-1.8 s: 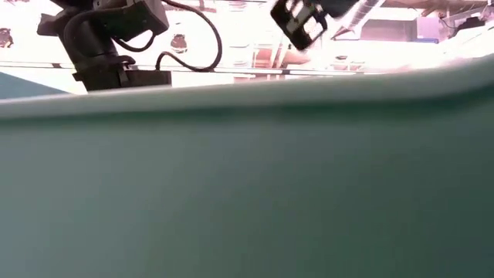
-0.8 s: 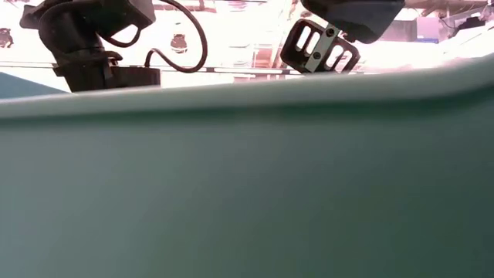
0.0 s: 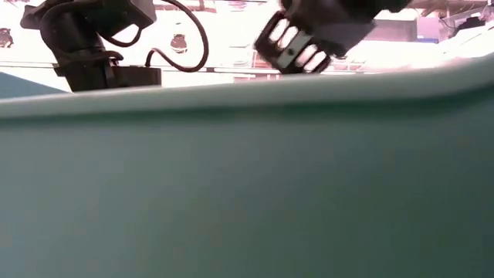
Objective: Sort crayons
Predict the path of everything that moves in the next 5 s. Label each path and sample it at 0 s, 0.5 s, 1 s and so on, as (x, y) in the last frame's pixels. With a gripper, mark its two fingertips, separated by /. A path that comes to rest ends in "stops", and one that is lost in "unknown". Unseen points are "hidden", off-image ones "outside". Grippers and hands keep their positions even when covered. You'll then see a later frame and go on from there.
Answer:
robot's left gripper: (139, 162)/(135, 168) (144, 162)/(139, 167) (134, 165)/(126, 170) (129, 167)/(119, 172) (137, 163)/(126, 168) (142, 161)/(131, 165) (142, 161)/(131, 165) (142, 161)/(131, 165) (146, 157)/(137, 163) (154, 123)/(149, 127) (126, 142)/(121, 146)
robot's right gripper: outside/(310, 34) (278, 75)/(247, 111) outside (197, 77)/(202, 110) (280, 162)/(266, 174) outside/(306, 276) outside/(315, 276) (292, 110)/(292, 110) (273, 102)/(273, 102) (253, 115)/(253, 115) (258, 151)/(258, 151)

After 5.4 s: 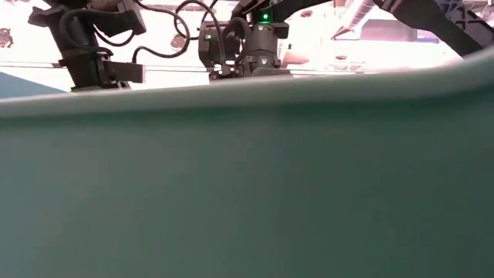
robot's left gripper: (125, 138)/(121, 142) (124, 138)/(121, 142) (134, 140)/(135, 142) (112, 165)/(116, 167) (112, 171)/(116, 173) (103, 166)/(102, 168) (97, 173)/(91, 175) (93, 171)/(89, 172) (110, 164)/(100, 167) (110, 166)/(99, 168) (103, 179)/(91, 180)
robot's right gripper: (260, 159)/(259, 160) (273, 142)/(269, 144) (294, 26)/(290, 36) outside outside outside outside outside outside outside outside

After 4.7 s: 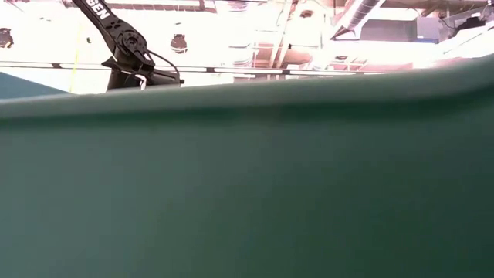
robot's left gripper: (110, 167)/(99, 169) (101, 182)/(92, 183) (114, 180)/(112, 180) (128, 170)/(128, 170) (155, 127)/(155, 127) outside outside outside outside outside (240, 65)/(204, 62)
robot's right gripper: outside outside outside outside outside outside outside outside outside outside (473, 68)/(457, 57)

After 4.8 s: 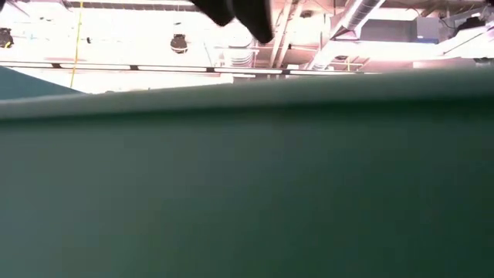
robot's left gripper: (268, 37)/(231, 24) (253, 55)/(237, 55) (227, 82)/(216, 77) (191, 98)/(165, 92) (181, 97)/(150, 93) (180, 99)/(149, 95) (180, 100)/(150, 94) (180, 100)/(150, 95) (182, 100)/(155, 93) (184, 101)/(160, 91) (177, 105)/(150, 95)
robot's right gripper: outside (409, 116)/(409, 102) (343, 143)/(348, 134) (309, 150)/(318, 151) (306, 186)/(316, 186) (315, 190)/(318, 189) (316, 178)/(316, 178) (309, 128)/(309, 128) (308, 69)/(308, 69) outside outside/(259, 23)

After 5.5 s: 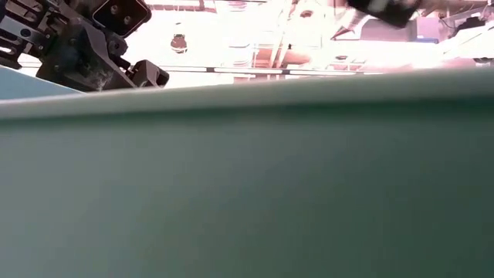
robot's left gripper: (173, 113)/(146, 105) (173, 113)/(146, 105) (174, 113)/(148, 104) (174, 113)/(149, 104) (174, 113)/(149, 104) (174, 113)/(148, 104) (174, 113)/(148, 105) (176, 113)/(152, 104) (176, 113)/(152, 104) (175, 113)/(152, 105) (196, 74)/(174, 62)
robot's right gripper: outside/(371, 2) outside outside outside outside outside outside outside outside outside (342, 104)/(341, 104)

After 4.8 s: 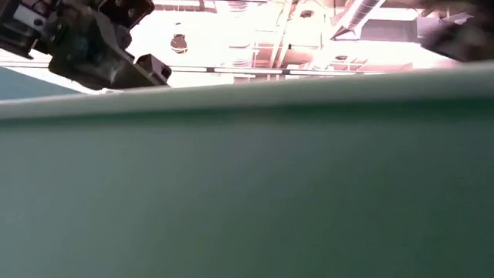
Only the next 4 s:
red crayon: hidden hidden hidden (212, 2) (214, 2) (220, 9) (231, 25) hidden hidden
robot's left gripper: (181, 103)/(157, 94) (207, 46)/(190, 35) (218, 5)/outside outside outside outside (224, 27)/(224, 27) (246, 70)/(246, 70) (247, 87)/(247, 87)
robot's right gripper: (467, 157)/(466, 156) (226, 9)/(226, 9) outside outside outside outside (257, 63)/(264, 58) (331, 85)/(333, 79) (456, 79)/(442, 77)

